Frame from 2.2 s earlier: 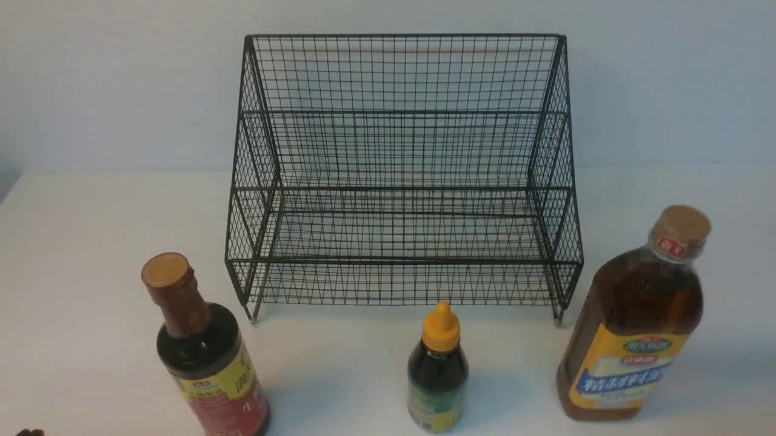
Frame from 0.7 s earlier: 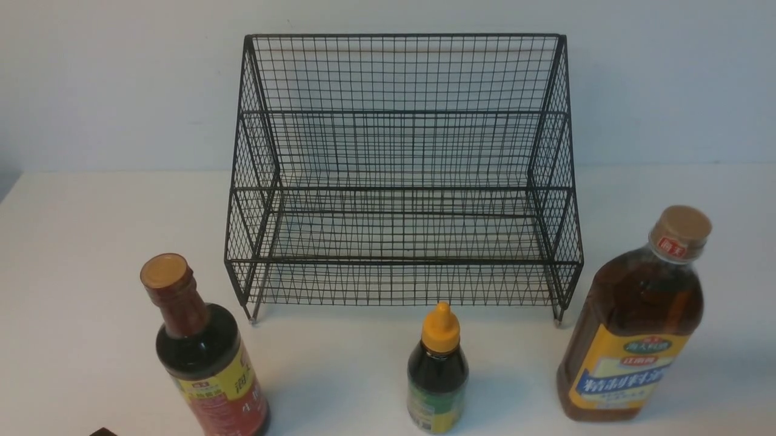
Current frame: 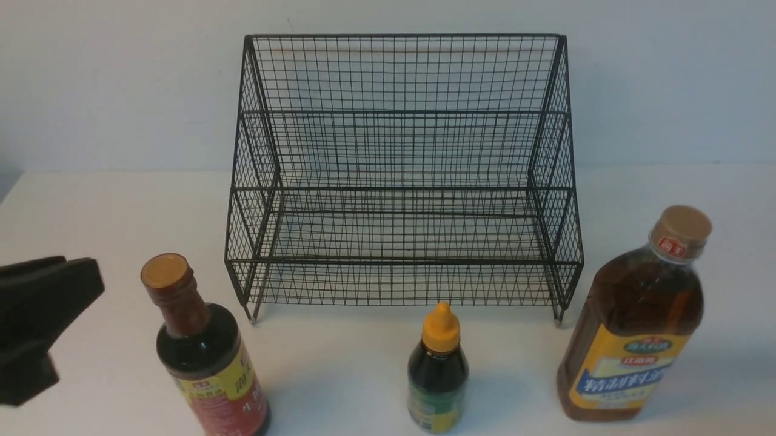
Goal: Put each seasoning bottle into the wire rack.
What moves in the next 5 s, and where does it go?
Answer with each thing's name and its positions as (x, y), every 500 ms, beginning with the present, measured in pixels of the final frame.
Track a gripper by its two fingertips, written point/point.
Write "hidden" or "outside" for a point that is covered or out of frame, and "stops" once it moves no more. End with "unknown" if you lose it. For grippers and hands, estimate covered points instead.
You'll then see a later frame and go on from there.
dark soy sauce bottle with red label: (207, 356) (204, 353) (199, 349) (201, 243) (236, 72) (262, 109) (272, 152) (282, 158) (289, 156) stops
robot's left gripper: (62, 265)/(85, 268) (112, 254)/(186, 270) (167, 278)/(194, 284) (130, 102)/(161, 106) outside (243, 19)/(265, 23) (260, 76)/(279, 83) (264, 84)/(284, 91) (236, 34)/(268, 47) outside (114, 273)/(116, 274)

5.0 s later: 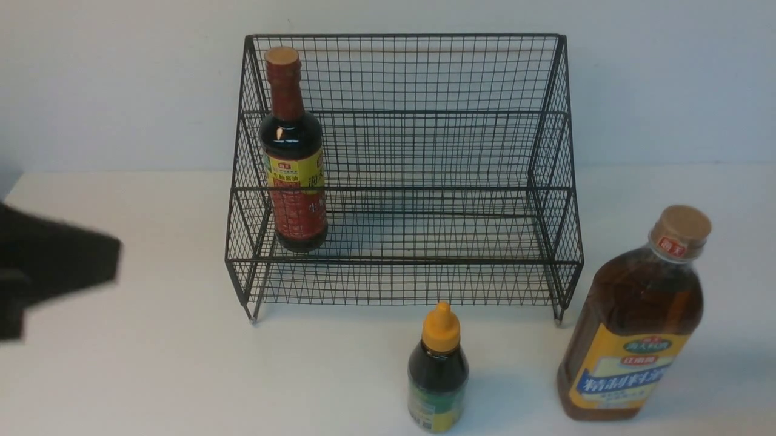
small sauce bottle with orange nozzle: (438, 373) (438, 373) (438, 373) (438, 373) (443, 384) (412, 204) (404, 147) (418, 200) (424, 226) (422, 232) (421, 234)
robot's left gripper: (114, 273)/(116, 274) (276, 298)/(311, 326) (403, 305)/(453, 355) (433, 312)/(481, 354) (450, 343)/(471, 365) (411, 100)/(440, 127) (425, 86)/(456, 103) (432, 138)/(459, 153) (430, 196)/(452, 211) (431, 197)/(454, 211) (427, 166)/(472, 193)

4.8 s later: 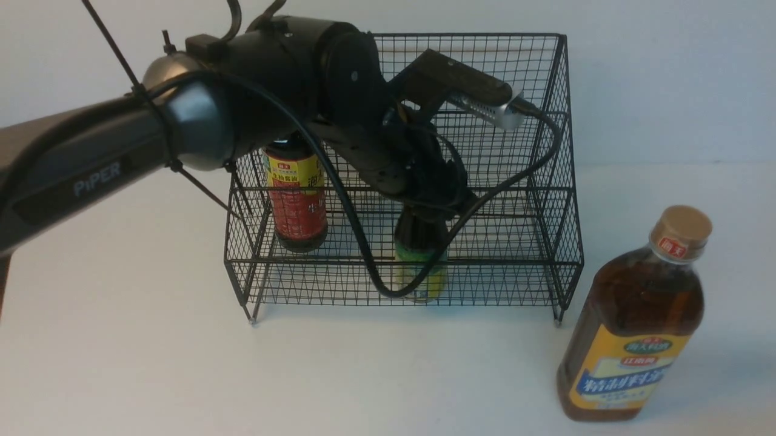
robot's left gripper: (427, 193)/(459, 213) (411, 100)/(449, 122) (114, 16)/(114, 16) (122, 378)/(122, 378) outside (115, 415)/(115, 415) (13, 420)/(13, 420) outside outside stops

